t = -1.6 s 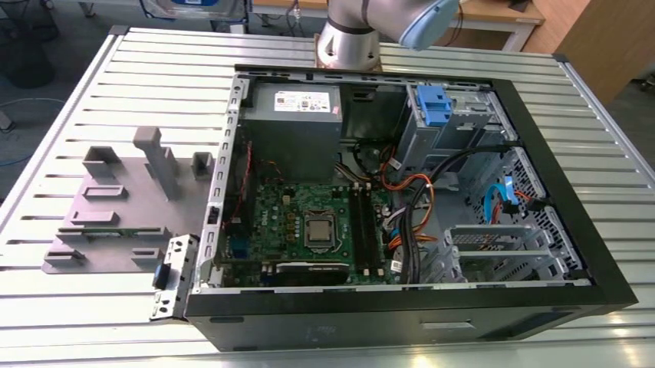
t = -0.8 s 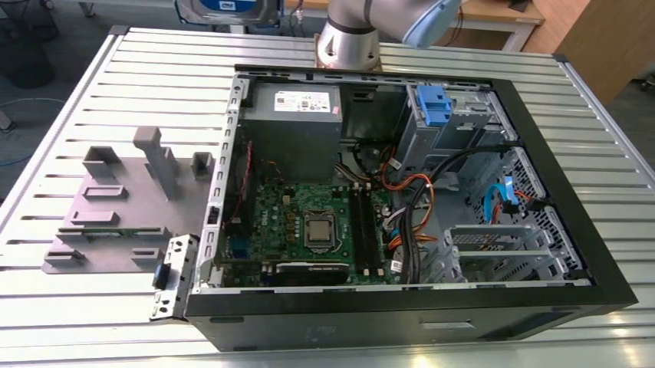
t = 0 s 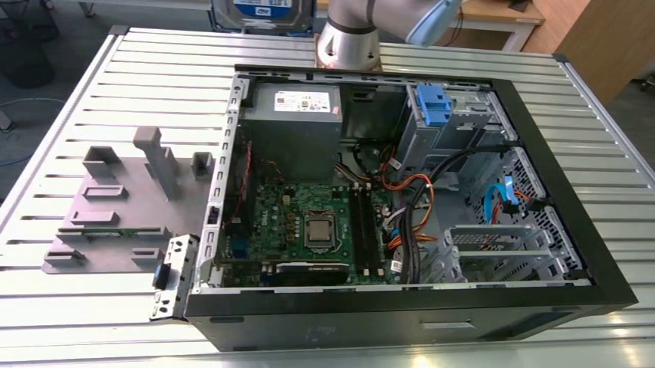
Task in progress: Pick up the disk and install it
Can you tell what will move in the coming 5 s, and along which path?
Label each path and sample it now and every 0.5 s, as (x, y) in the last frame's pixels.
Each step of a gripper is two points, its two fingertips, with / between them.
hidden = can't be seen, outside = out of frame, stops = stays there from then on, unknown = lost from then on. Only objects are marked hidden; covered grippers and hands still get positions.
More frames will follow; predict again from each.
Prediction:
hard disk in blue caddy: (262, 10) (284, 11) (305, 12) (328, 13) (349, 14) (366, 14) (373, 15) (377, 15) (380, 16) stops

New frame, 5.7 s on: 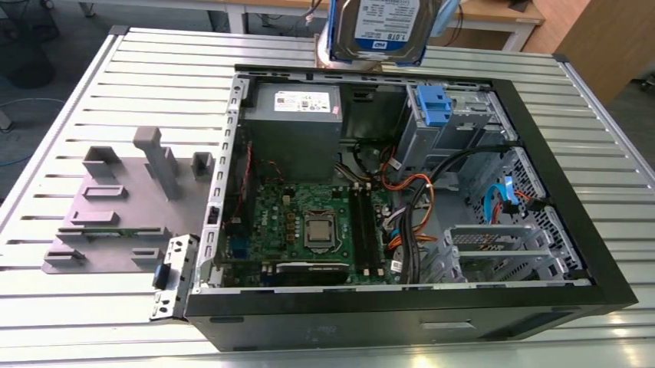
hard disk in blue caddy: (385, 18) (389, 21) (392, 24) (395, 29) (398, 34) (401, 39) (404, 45) (409, 52) (413, 59) (416, 68) (419, 76)
gripper: outside outside outside outside outside outside outside outside/(417, 3) outside/(419, 14) (416, 3)/(422, 23) (419, 13)/(425, 34)

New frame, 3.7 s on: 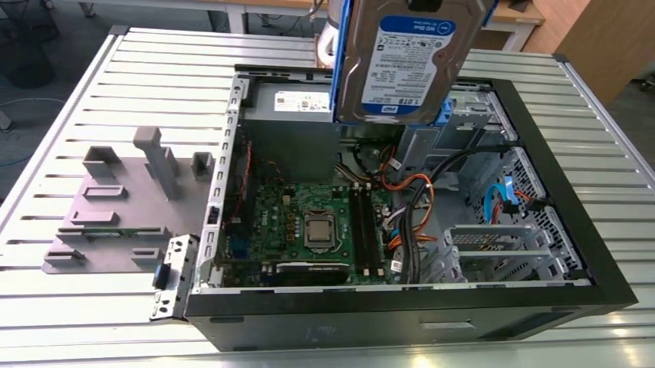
hard disk in blue caddy: (411, 54) (414, 63) (417, 71) (420, 79) (423, 88) (426, 99) (429, 111) (430, 122) (431, 133) (430, 144) (430, 150)
gripper: outside/(418, 8) outside/(420, 17) (417, 7)/(423, 27) (420, 18)/(427, 39) (424, 30)/(431, 53) (427, 42)/(435, 66) (430, 54)/(438, 80) (431, 66)/(439, 93) (432, 79)/(440, 106) (430, 91)/(438, 120) (429, 96)/(437, 124)

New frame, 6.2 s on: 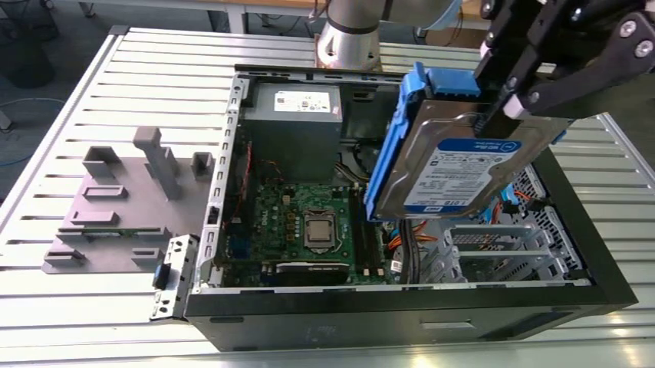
hard disk in blue caddy: (468, 152) (489, 153) (509, 154) (527, 154) (545, 155) (562, 157) (578, 158) (586, 161) (590, 164) stops
gripper: (472, 100)/(482, 128) (497, 102)/(509, 129) (521, 103)/(534, 131) (541, 104)/(555, 132) (560, 106)/(576, 133) (581, 107)/(597, 134) (601, 109)/(618, 136) (609, 110)/(627, 136) (613, 115)/(631, 142) stops

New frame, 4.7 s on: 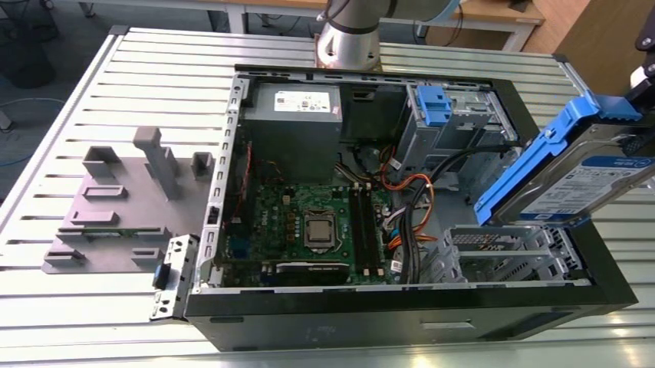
gripper: (615, 118)/(633, 144) (616, 120)/(634, 146) (618, 122)/(635, 148) (615, 122)/(632, 148) (615, 122)/(632, 148) (618, 122)/(636, 148) (618, 122)/(636, 148) (620, 125)/(638, 151) (618, 129)/(636, 155) (616, 130)/(633, 156) (607, 133)/(624, 160)

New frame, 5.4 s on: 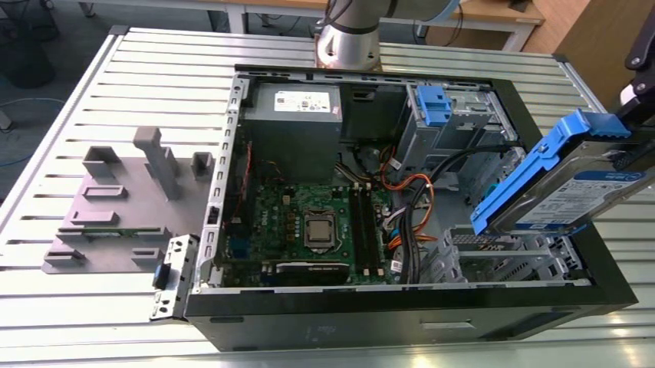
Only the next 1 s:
hard disk in blue caddy: (584, 180) (577, 185) (572, 188)
gripper: (607, 133)/(624, 160) (600, 140)/(616, 166) (595, 145)/(611, 171)

